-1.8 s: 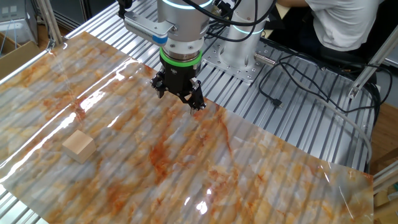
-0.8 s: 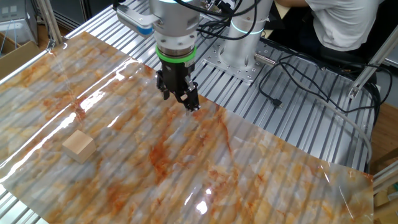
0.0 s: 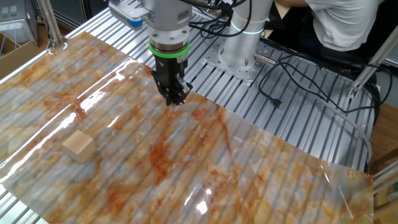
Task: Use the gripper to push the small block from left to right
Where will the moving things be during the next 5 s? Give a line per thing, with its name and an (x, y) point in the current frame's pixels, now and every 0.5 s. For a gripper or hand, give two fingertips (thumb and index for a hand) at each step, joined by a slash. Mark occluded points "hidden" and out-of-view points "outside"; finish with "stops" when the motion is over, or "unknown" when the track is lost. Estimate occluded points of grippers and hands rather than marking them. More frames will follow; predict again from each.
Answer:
gripper: (175, 109)/(169, 104) (163, 106)/(163, 106) (149, 108)/(149, 108) (135, 110)/(135, 110) (121, 112)/(121, 112) (107, 114)/(107, 114) (103, 120)/(103, 120) stops

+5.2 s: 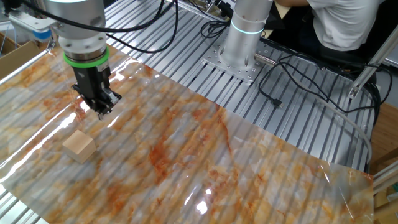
gripper: (103, 119)/(103, 119) (103, 118)/(103, 118) (103, 119)/(103, 119) (103, 119)/(103, 119) (104, 117)/(104, 117) (99, 119)/(99, 119) (82, 125)/(82, 125) (70, 126)/(70, 126) (55, 126)/(55, 126) (50, 127)/(50, 127) (48, 128)/(48, 128)

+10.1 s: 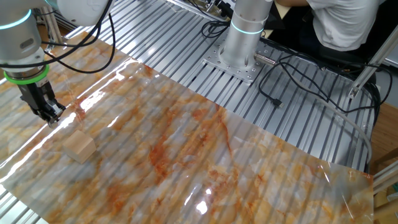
human hand: outside outside outside outside outside outside (283, 20)/(281, 33) (284, 19)/(281, 36) (285, 19)/(280, 36) (283, 19)/(278, 34) (276, 19)/(272, 34)
gripper: (55, 126)/(55, 126) (55, 126)/(55, 126) (54, 127)/(54, 127) (58, 131)/(58, 131) (57, 136)/(57, 136) (60, 137)/(60, 137) (61, 141)/(61, 141) (63, 141)/(63, 141) (68, 141)/(68, 141) (72, 140)/(72, 140) (73, 140)/(73, 140)

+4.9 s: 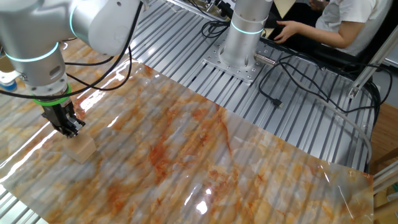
small wooden block: (79, 146) (82, 148) (86, 151) (90, 153) (90, 154) (90, 154) (95, 158) (99, 161) (106, 166) (107, 166) (109, 169)
human hand: (277, 22)/(274, 39) (269, 6)/(265, 14) (274, 8)/(271, 16) (282, 17)/(282, 24) (313, 12)/(315, 20) (331, 9)/(331, 17) outside outside outside outside outside
gripper: (72, 140)/(72, 140) (75, 140)/(75, 140) (78, 141)/(78, 141) (83, 142)/(83, 142) (84, 143)/(84, 143) (77, 147)/(77, 147) (83, 149)/(83, 149) (89, 150)/(89, 150) (98, 152)/(98, 152) (97, 154)/(97, 154) (97, 157)/(97, 157)

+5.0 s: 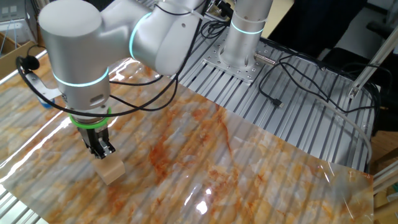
small wooden block: (109, 169) (111, 170) (111, 170) (111, 170) (111, 171) (114, 174) (116, 176) (127, 185) (134, 191) (134, 196) (135, 202)
gripper: (100, 158)/(100, 158) (102, 159)/(102, 159) (101, 160)/(101, 160) (102, 159)/(102, 159) (102, 160)/(102, 160) (102, 160)/(102, 160) (110, 166)/(110, 166) (124, 174)/(124, 174) (136, 180)/(136, 180) (130, 184)/(130, 184) (125, 190)/(125, 190)

